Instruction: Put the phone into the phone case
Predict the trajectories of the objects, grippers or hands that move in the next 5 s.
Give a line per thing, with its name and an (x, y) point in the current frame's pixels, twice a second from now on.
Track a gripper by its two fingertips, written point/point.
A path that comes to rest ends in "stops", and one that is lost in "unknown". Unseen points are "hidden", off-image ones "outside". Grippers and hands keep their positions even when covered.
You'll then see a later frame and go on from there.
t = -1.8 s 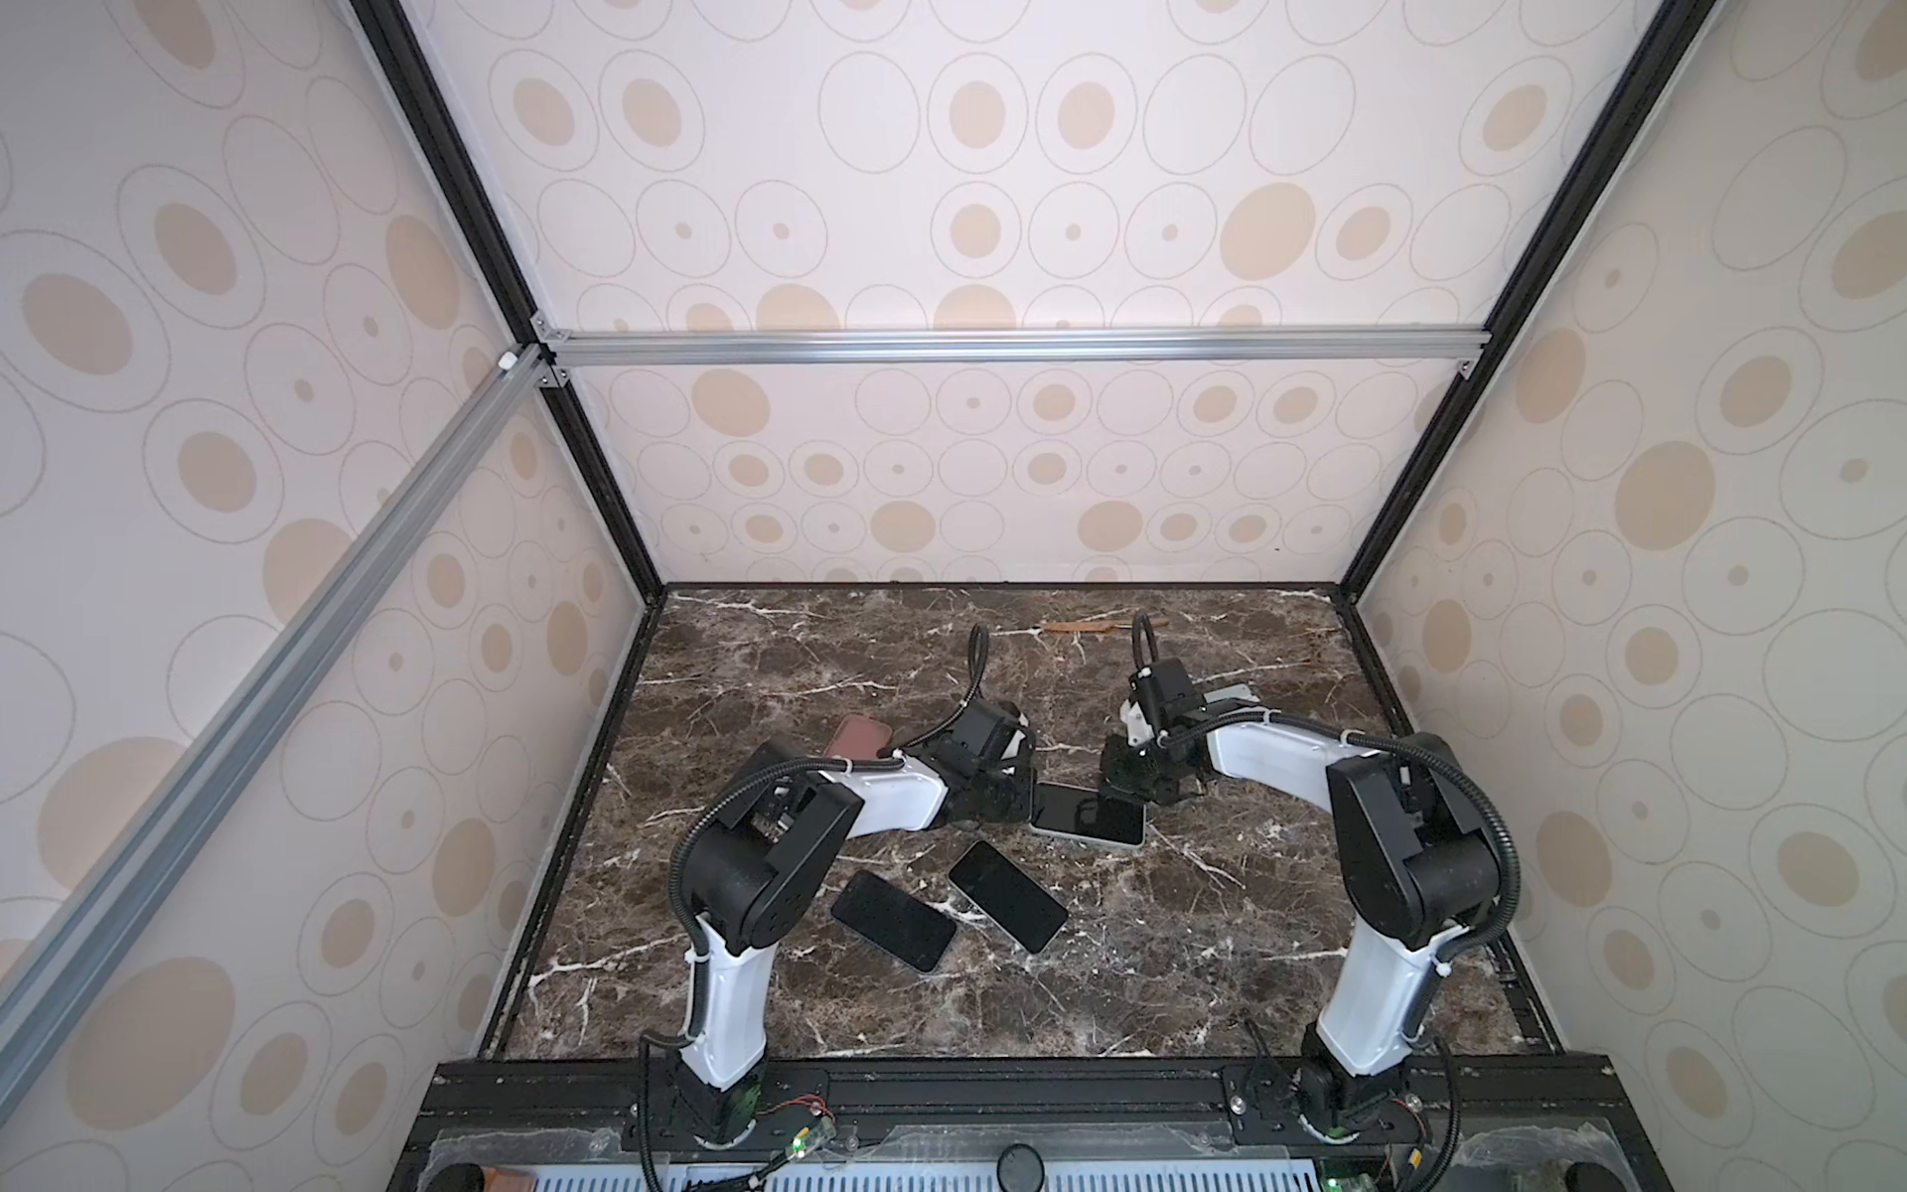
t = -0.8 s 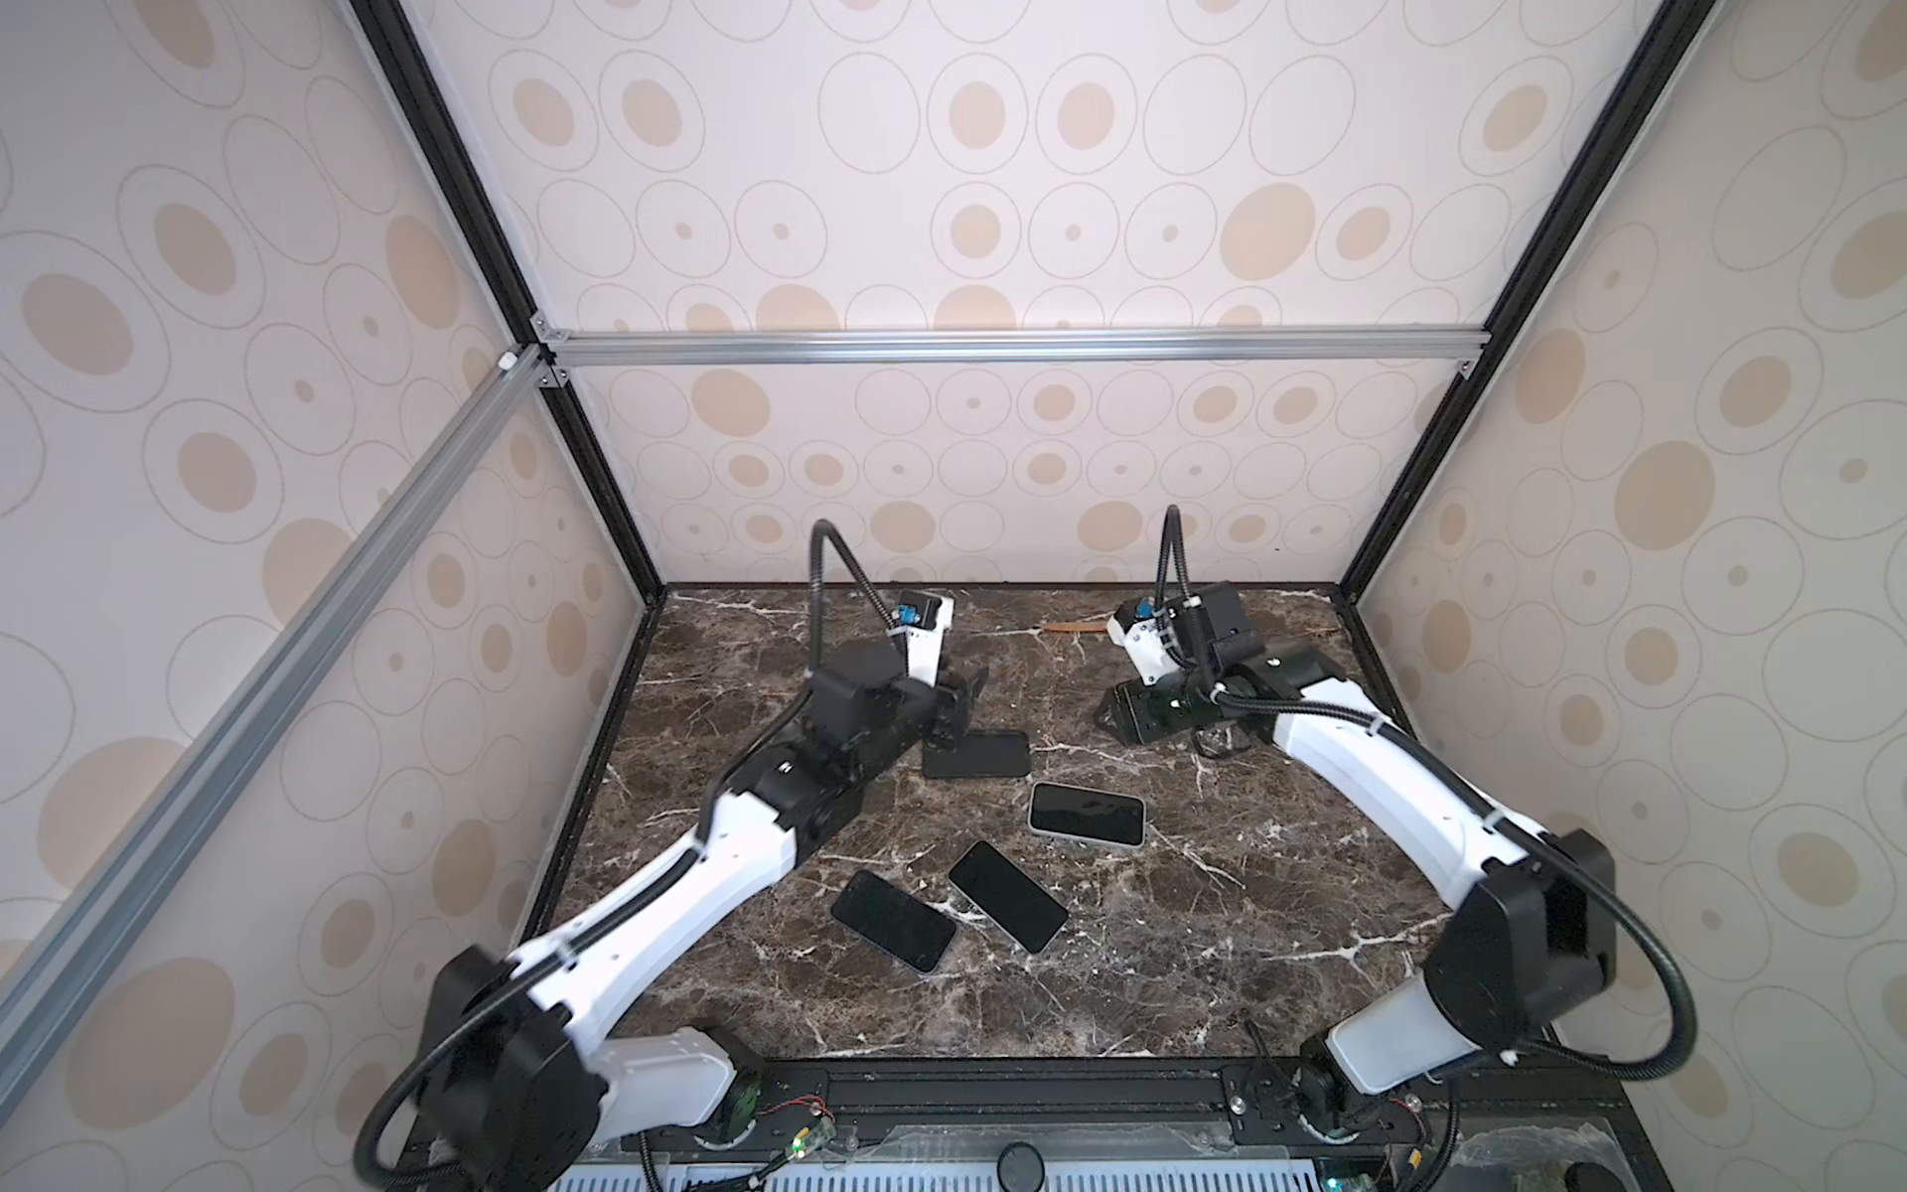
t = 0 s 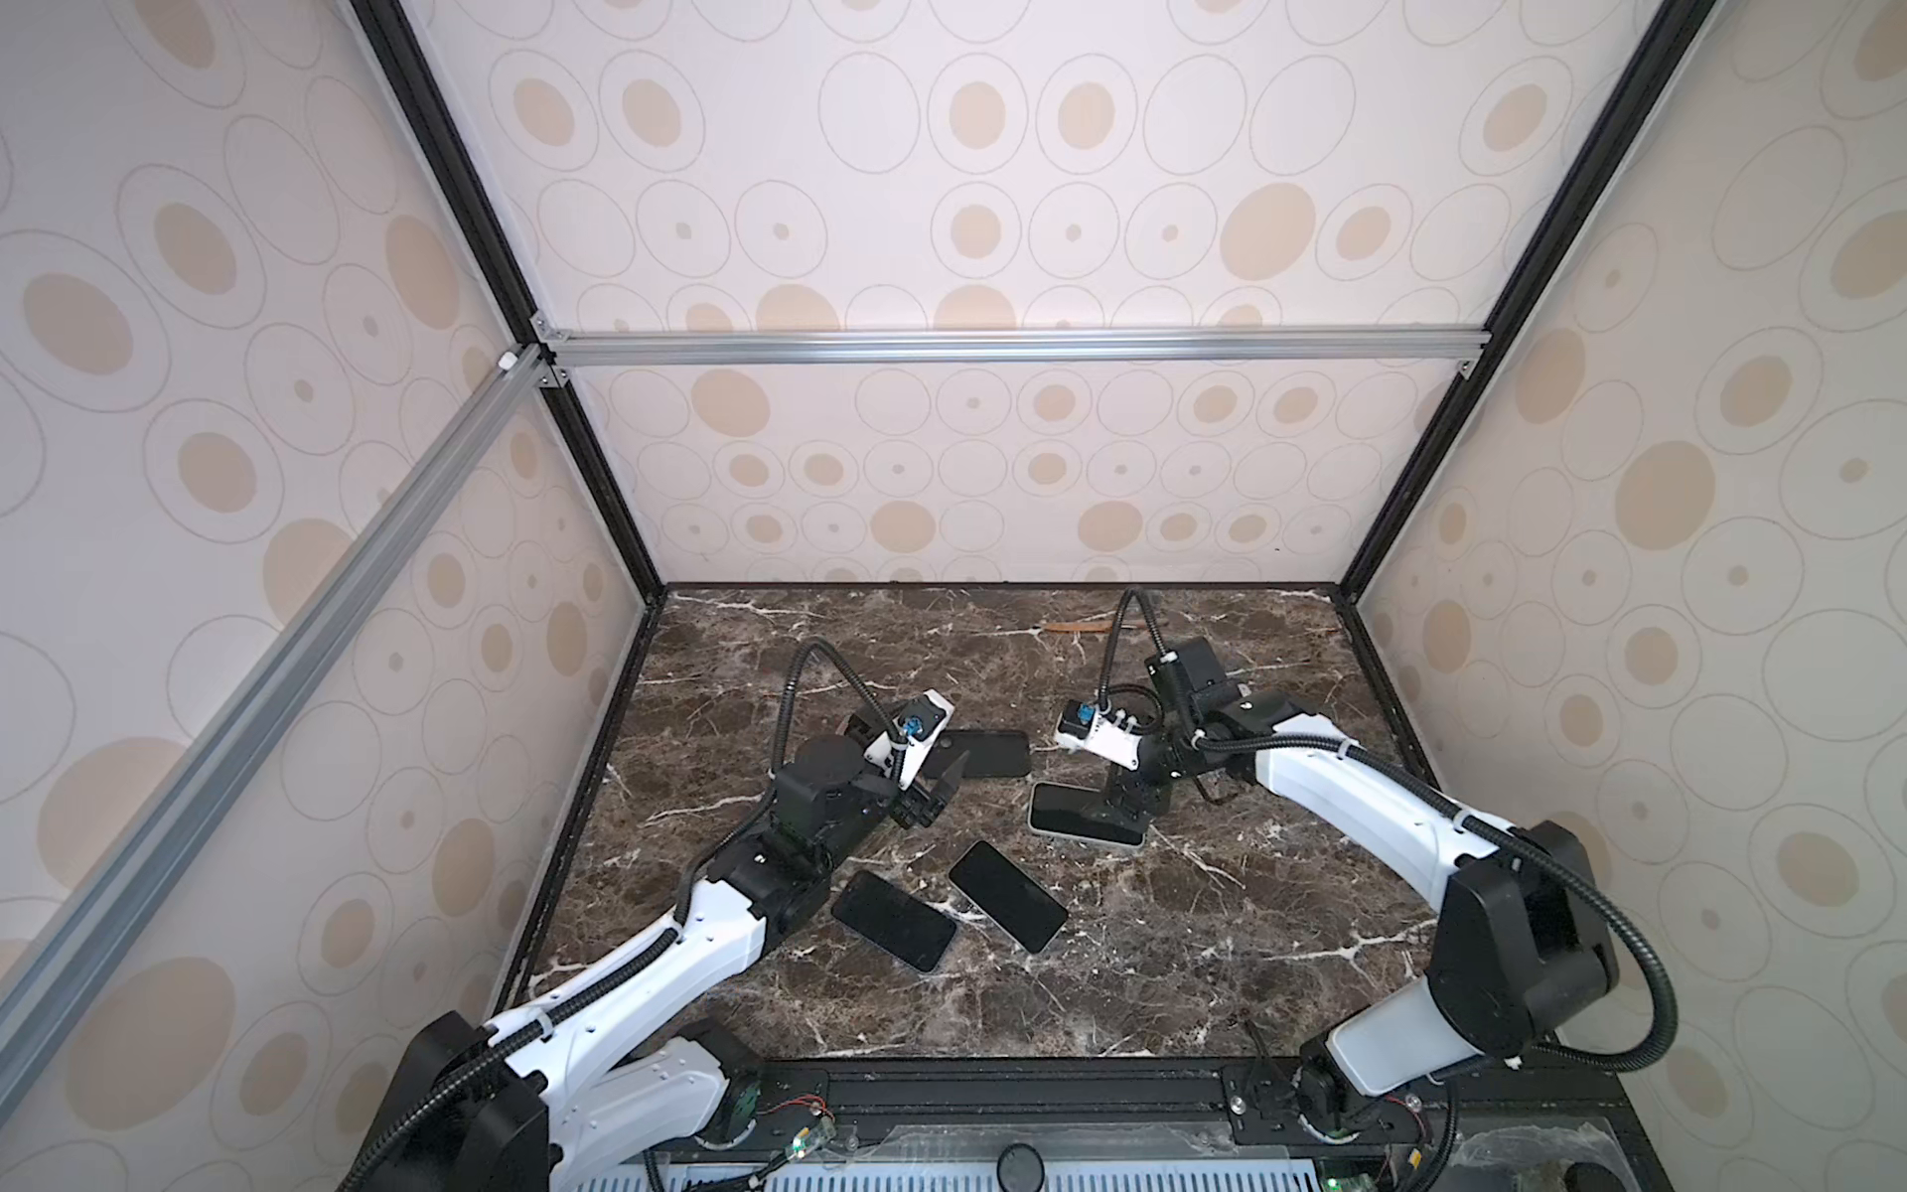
phone in light-edged case: (1088, 814) (1088, 814) (1088, 814) (1088, 814) (1089, 812) (1108, 794) (1133, 752) (1151, 709) stops
robot's right gripper: (1085, 812)/(1098, 754) (1086, 831)/(1095, 770) (1084, 843)/(1092, 783) (1091, 849)/(1099, 792) (1093, 840)/(1102, 791) (1101, 831)/(1120, 790) (1110, 755)/(1151, 739) (1130, 716)/(1175, 715) (1128, 715)/(1177, 715) (1121, 694)/(1182, 696) (1097, 675)/(1161, 668)

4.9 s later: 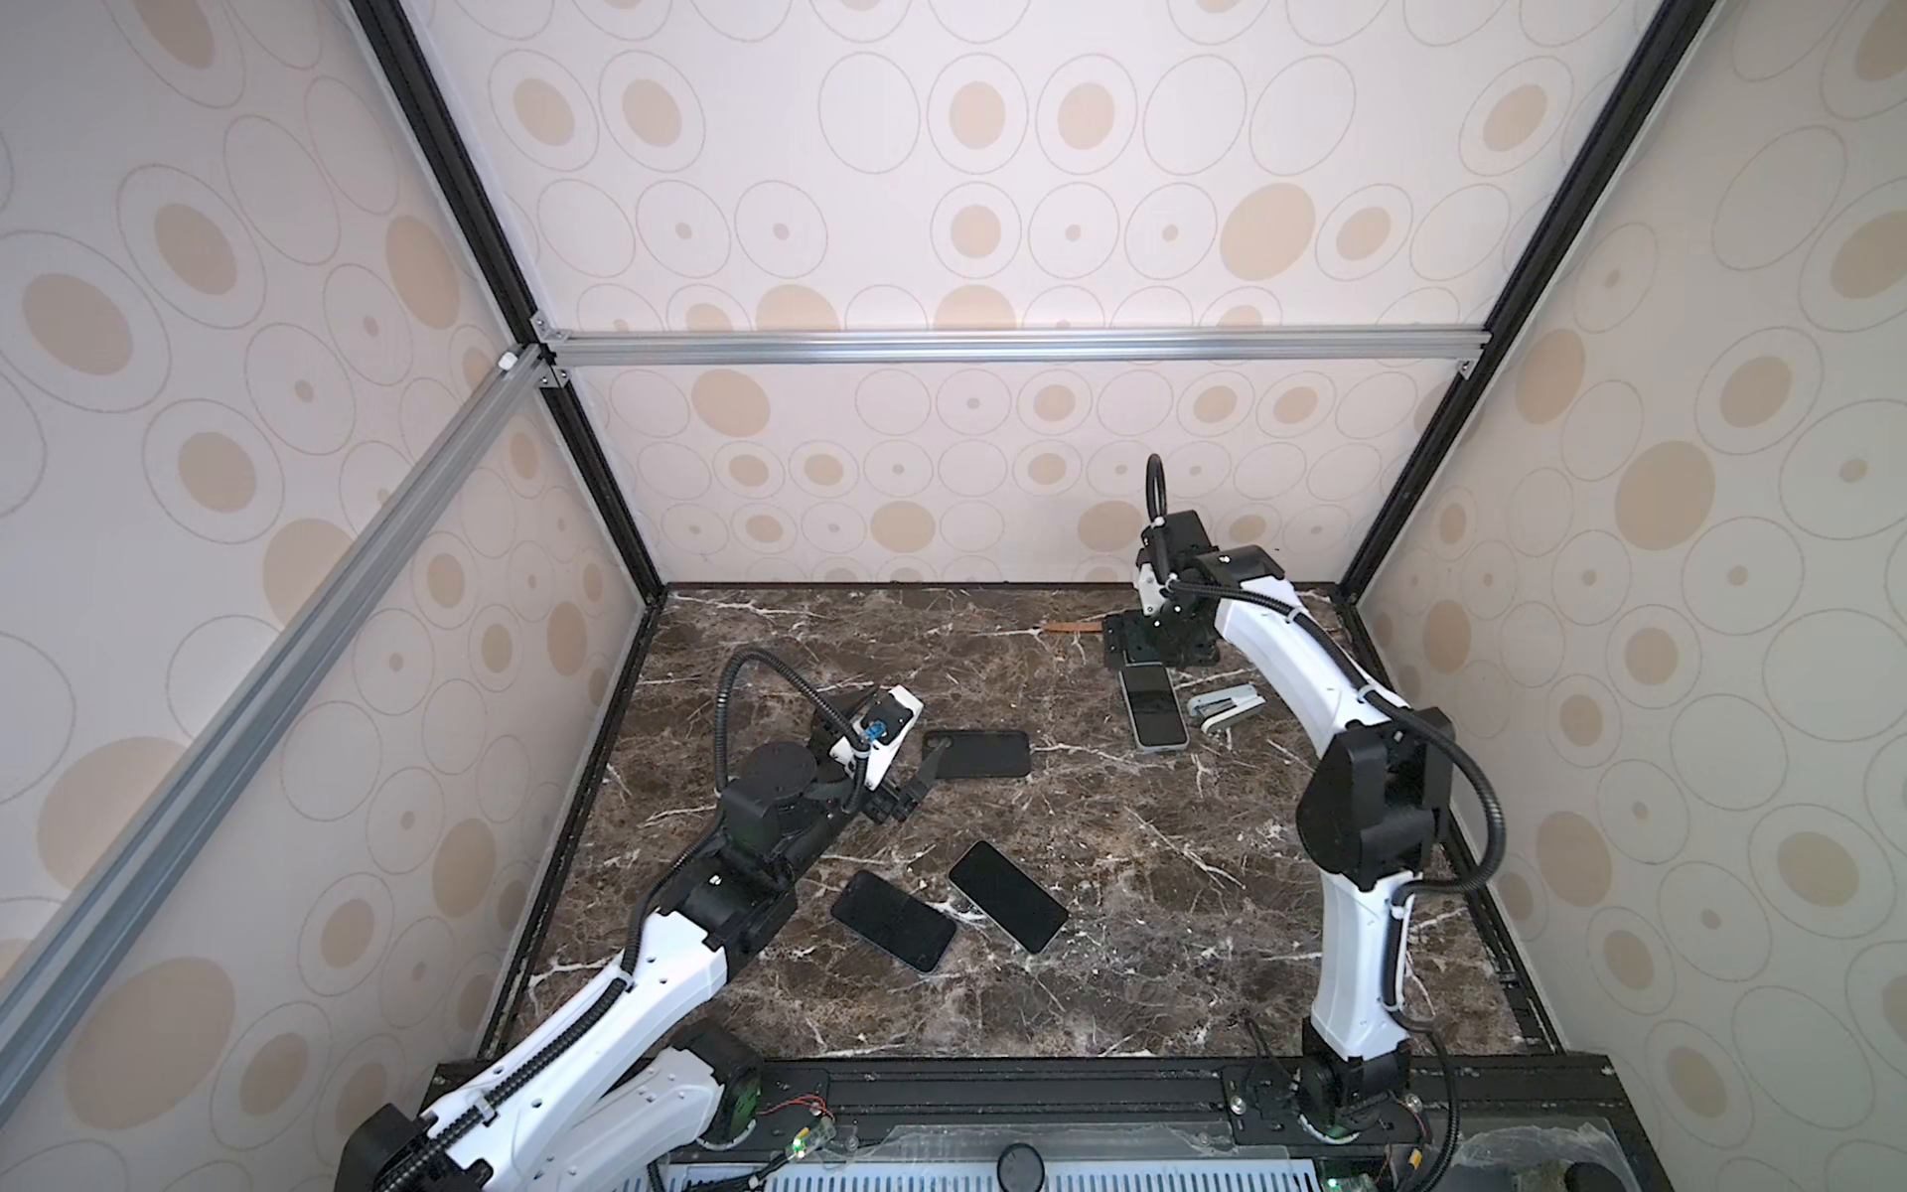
robot's left gripper: (883, 692)/(943, 742) (852, 715)/(915, 750) (849, 784)/(907, 789) (859, 830)/(913, 827) (856, 829)/(911, 825) (864, 818)/(919, 814) (895, 811)/(948, 807) (893, 804)/(946, 800) (878, 791)/(933, 787) stops
robot's right gripper: (1106, 662)/(1170, 659) (1035, 793)/(1094, 756) (1009, 920)/(1060, 866) (1012, 953)/(1061, 902) (1013, 949)/(1052, 911) (1030, 950)/(1069, 914) (1049, 951)/(1086, 914) (1020, 947)/(1067, 902) (1015, 927)/(1058, 890) stops

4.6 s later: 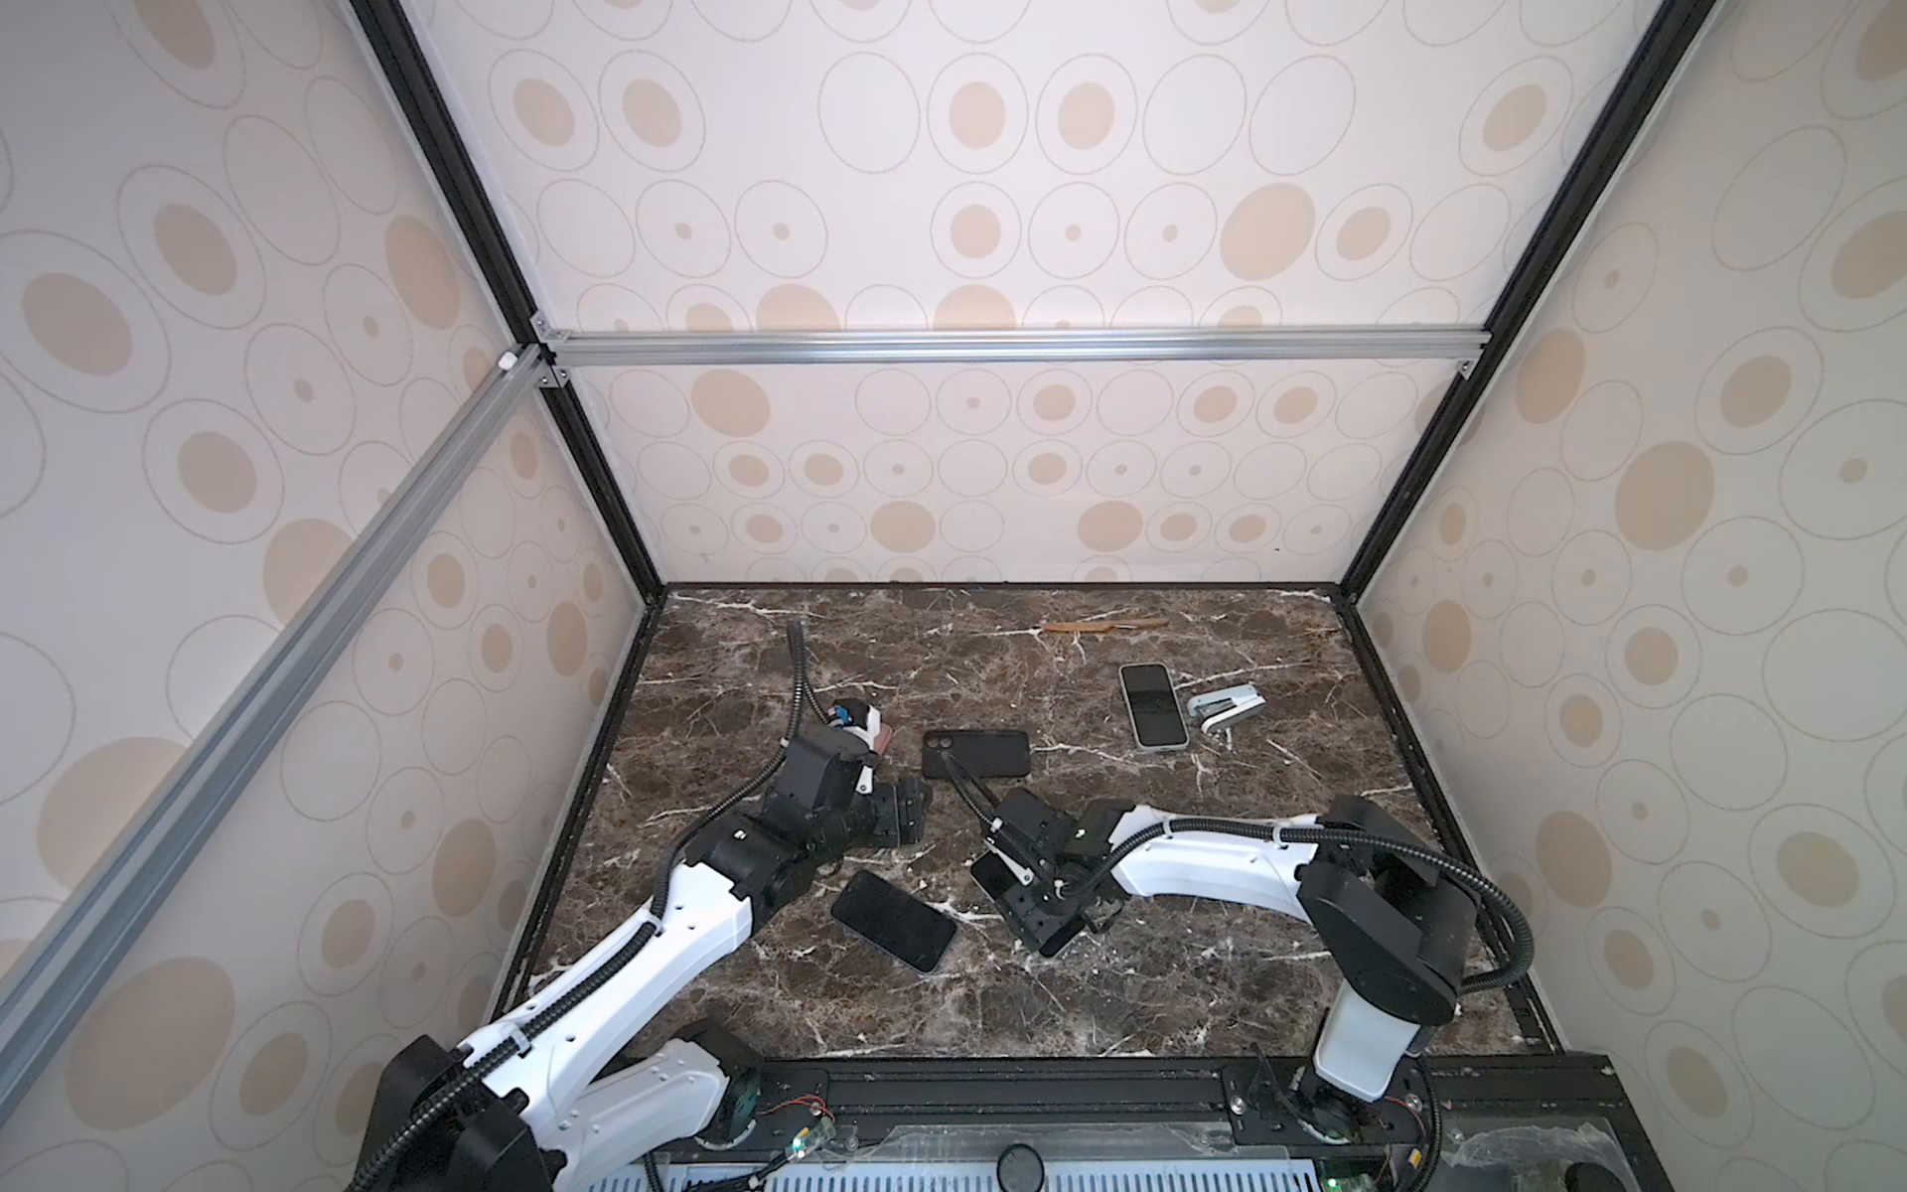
black smartphone: (1028, 903) (1037, 901) (1046, 900) (1031, 876) (1031, 872) (1031, 868) (1031, 860) (1031, 852) (1031, 849) (1009, 813) (988, 765)
robot's left gripper: (872, 794)/(927, 790) (871, 796)/(927, 792) (888, 812)/(942, 808) (935, 833)/(983, 831) (961, 835)/(1002, 832) (967, 835)/(1006, 830) (972, 836)/(1010, 831) (984, 838)/(1008, 834) (999, 831)/(1004, 830) (979, 804)/(981, 804) (932, 723)/(934, 724)
robot's right gripper: (1017, 926)/(1056, 892) (1022, 927)/(1060, 894) (1039, 930)/(1076, 894) (1028, 910)/(1062, 870) (1022, 897)/(1056, 855) (1026, 899)/(1059, 856) (1027, 890)/(1061, 847) (1028, 887)/(1062, 843) (1025, 888)/(1058, 844) (999, 867)/(1049, 811) (1030, 710)/(1078, 680)

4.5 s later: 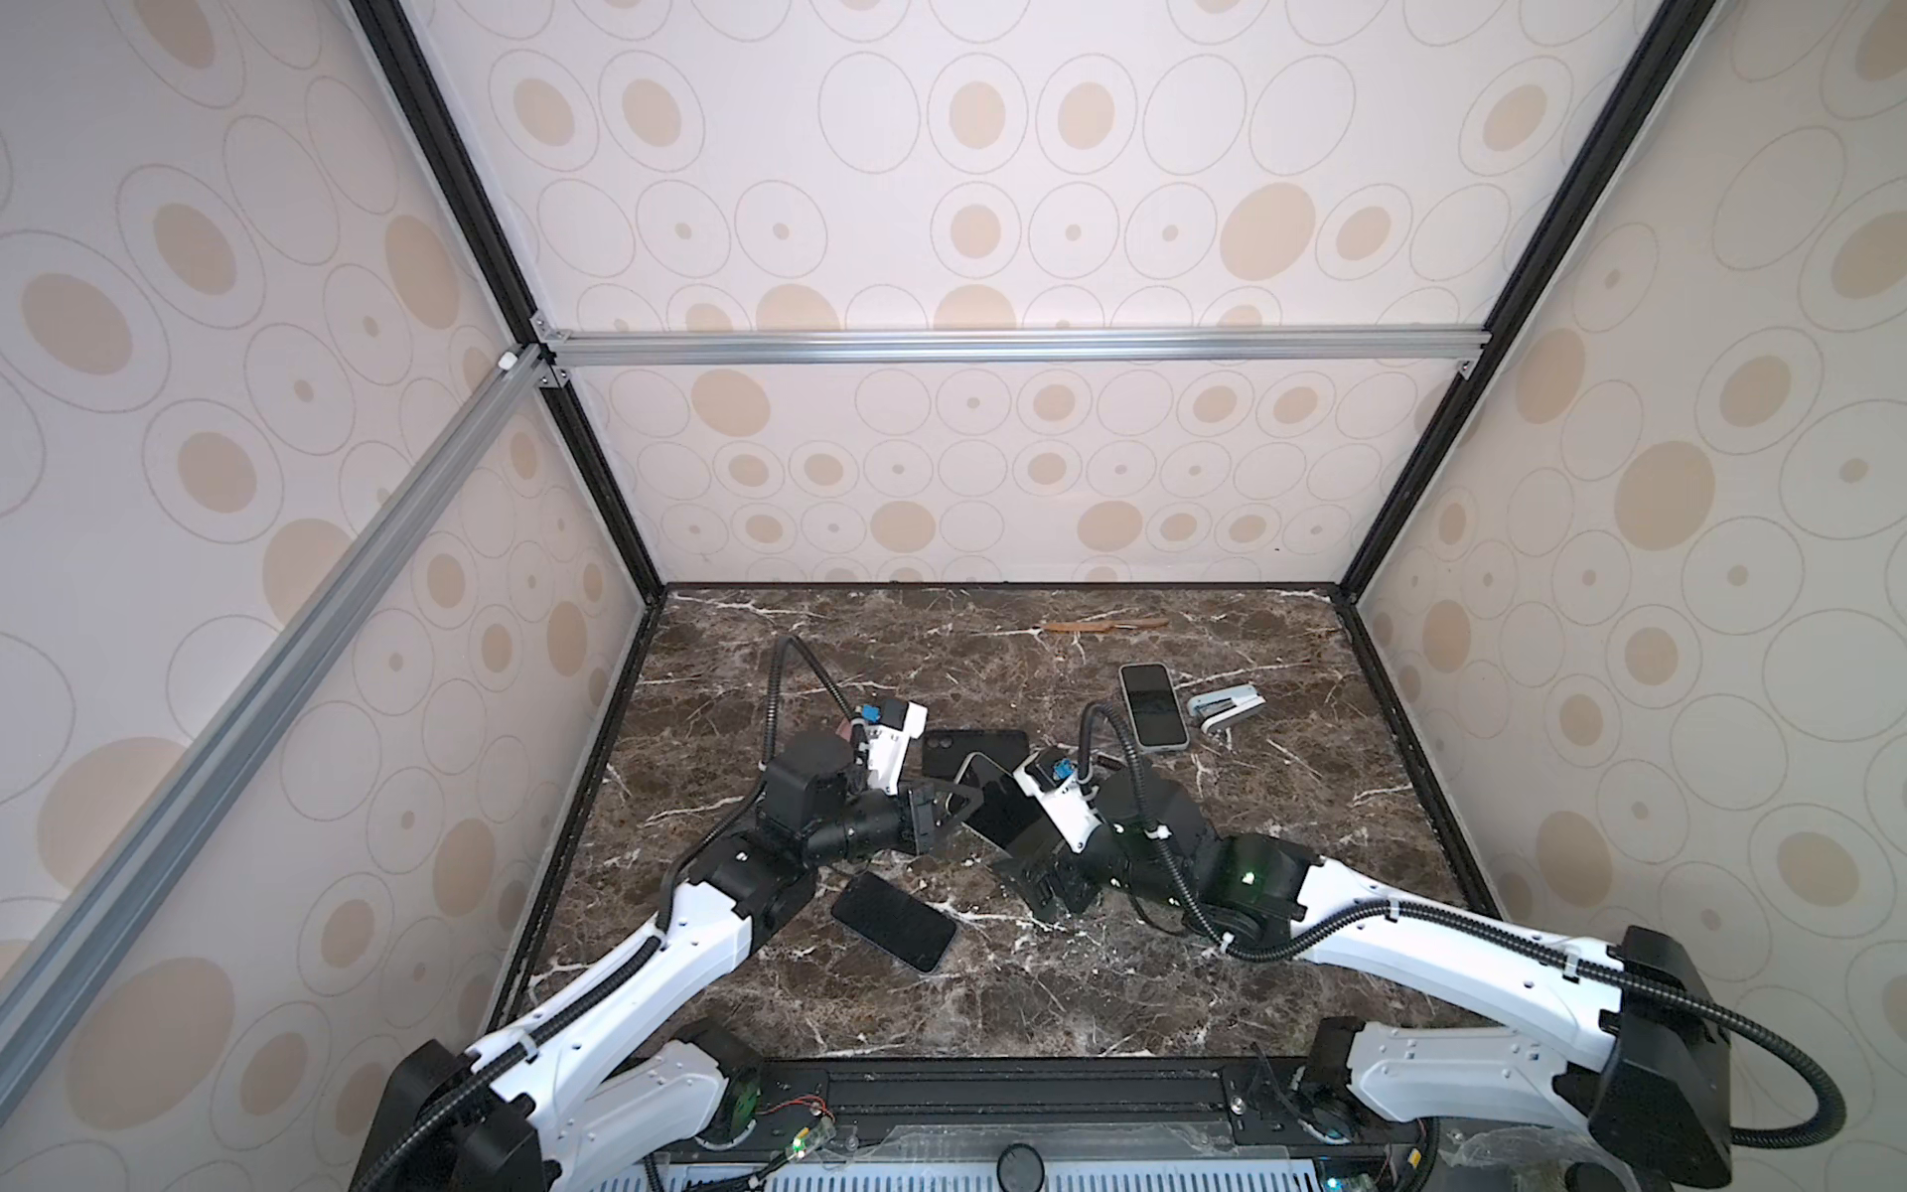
black smartphone: (1007, 811) (986, 762) (966, 712) (948, 675) (938, 671) (948, 675) (973, 664) (991, 654) (986, 667) (995, 678) (1003, 700)
robot's left gripper: (976, 798)/(978, 798) (930, 721)/(932, 722) (916, 703)/(918, 704) (903, 695)/(905, 696) (888, 694)/(889, 695) (894, 692)/(896, 693) (808, 691)/(854, 682) (837, 704)/(883, 701) (859, 718)/(902, 715) (869, 712)/(909, 708) (897, 708)/(934, 699)
robot's right gripper: (997, 861)/(1048, 804) (1031, 704)/(1077, 676) (1003, 690)/(1024, 672) (984, 677)/(992, 663) (986, 667)/(986, 663) (986, 673)/(986, 672) (1033, 654)/(1034, 654) (1008, 655)/(1010, 655) (998, 662)/(1000, 662) (1010, 668)/(1012, 668) (1014, 683)/(1016, 683)

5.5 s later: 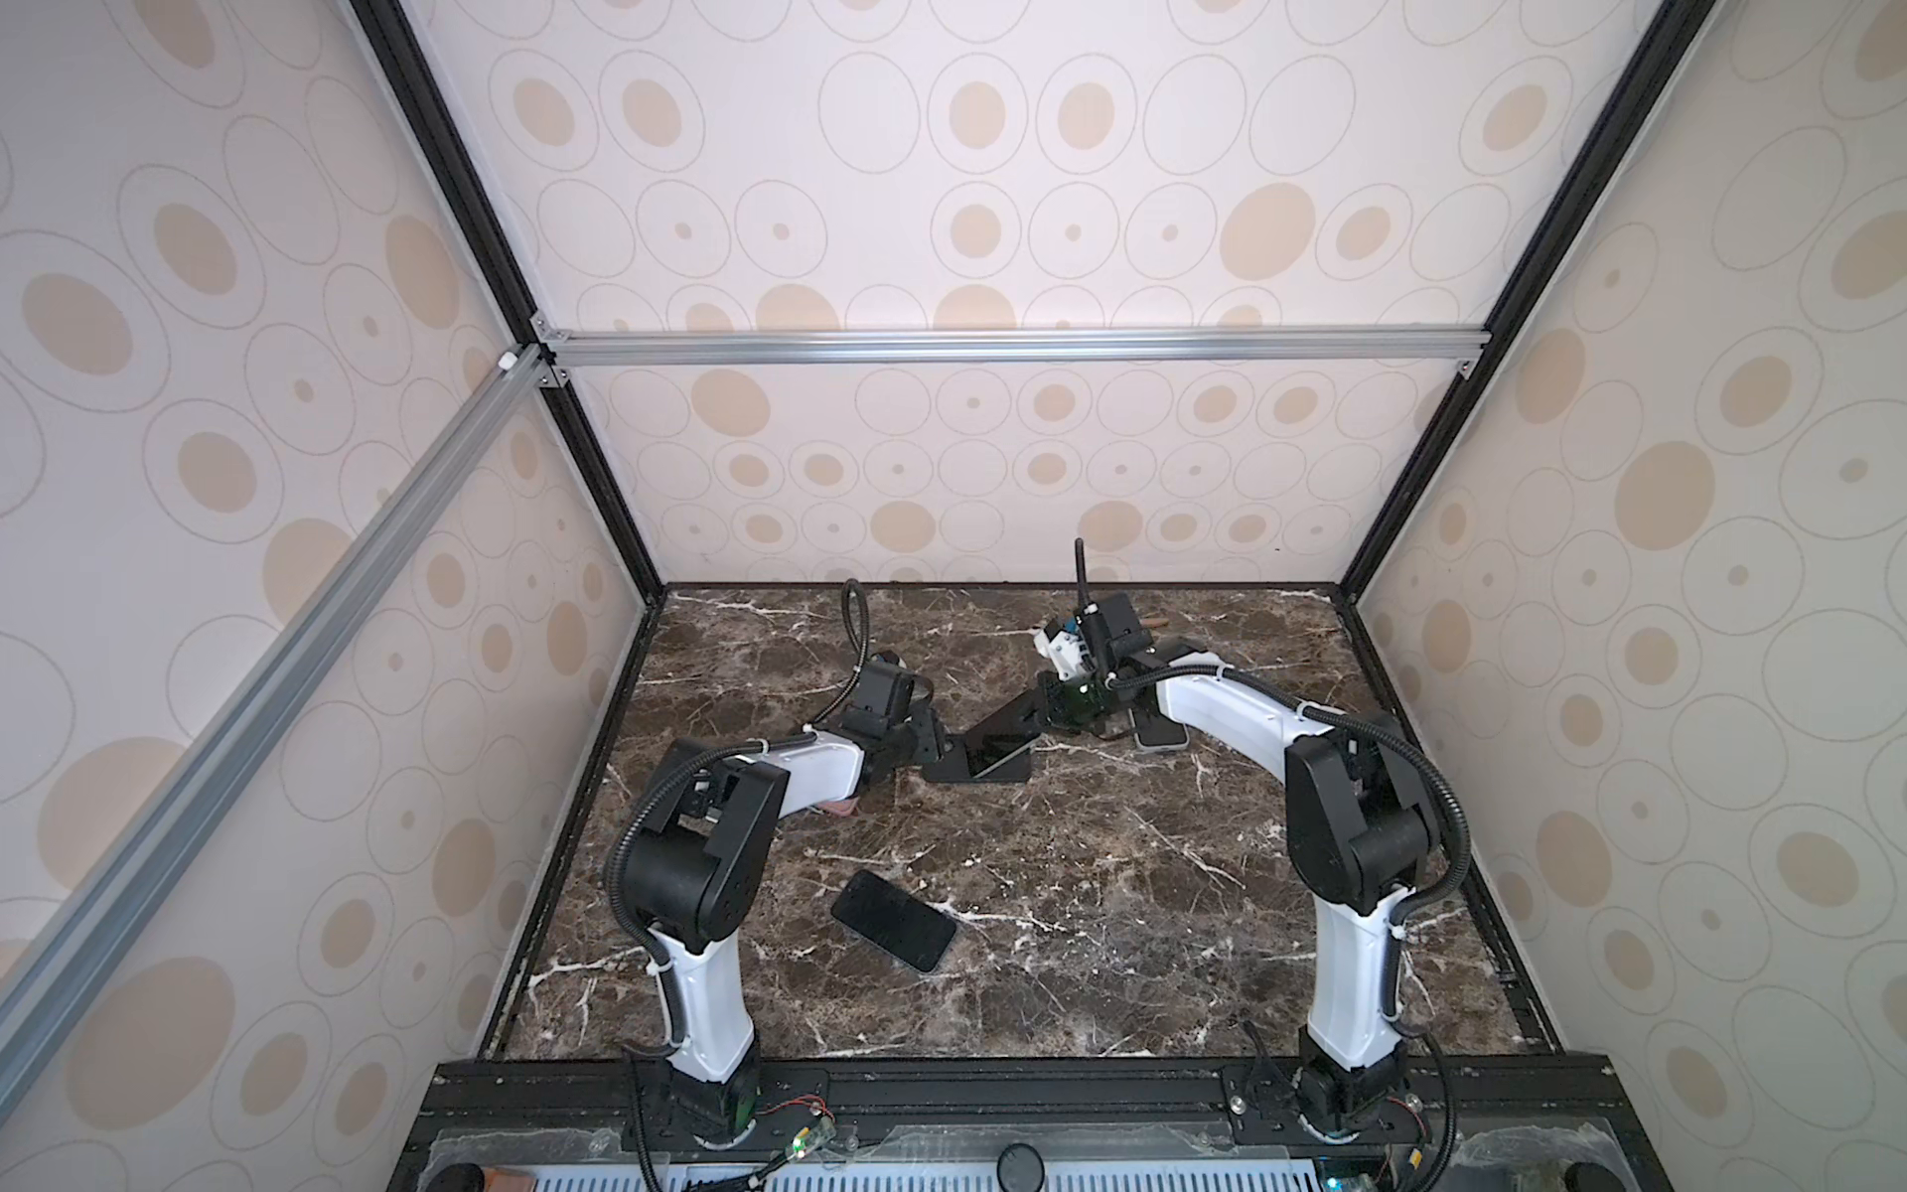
black smartphone: (1004, 733) (1019, 748) (1034, 770) (1043, 784) (1037, 785) (1028, 788) stops
black phone case: (977, 760) (989, 778) (1006, 796) stops
robot's left gripper: (906, 735)/(940, 725) (928, 754)/(956, 745) (960, 800)/(987, 791) (961, 803)/(987, 794) (965, 800)/(990, 790) (965, 813)/(989, 802) (965, 813)/(989, 801) (967, 814)/(990, 802) (963, 813)/(986, 803) stops
robot's right gripper: (1018, 724)/(1020, 724) (1032, 744)/(1035, 744) (1057, 775)/(1060, 776) (1058, 775)/(1061, 776) (1057, 778)/(1059, 779) (1048, 780)/(1050, 781) stops

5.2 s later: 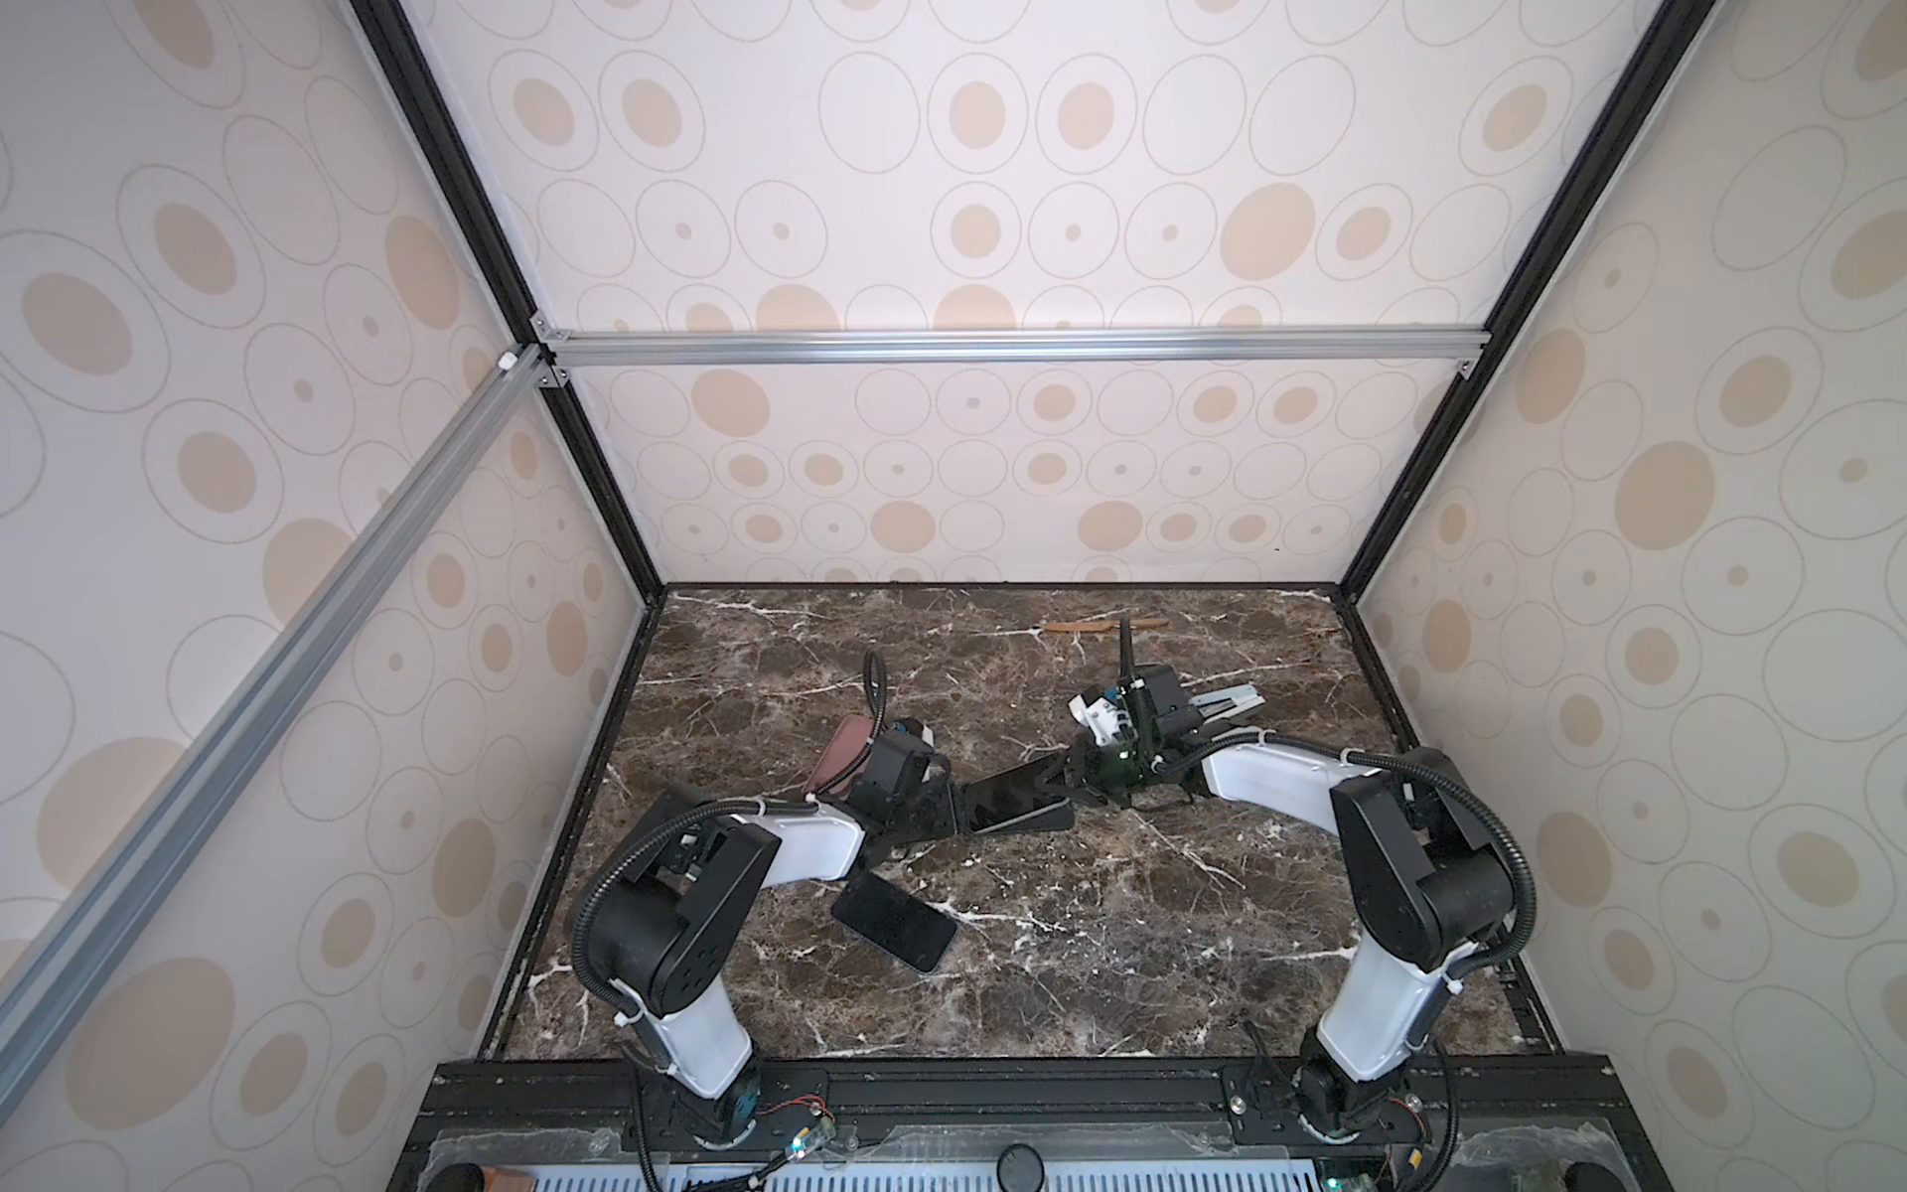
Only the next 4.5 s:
robot's right gripper: (1042, 789)/(1045, 790) (1057, 789)/(1069, 793) (1075, 799)/(1082, 801) (1074, 799)/(1093, 804) (1066, 809)/(1085, 817) (1058, 811)/(1072, 817) (1052, 806)/(1063, 812) stops

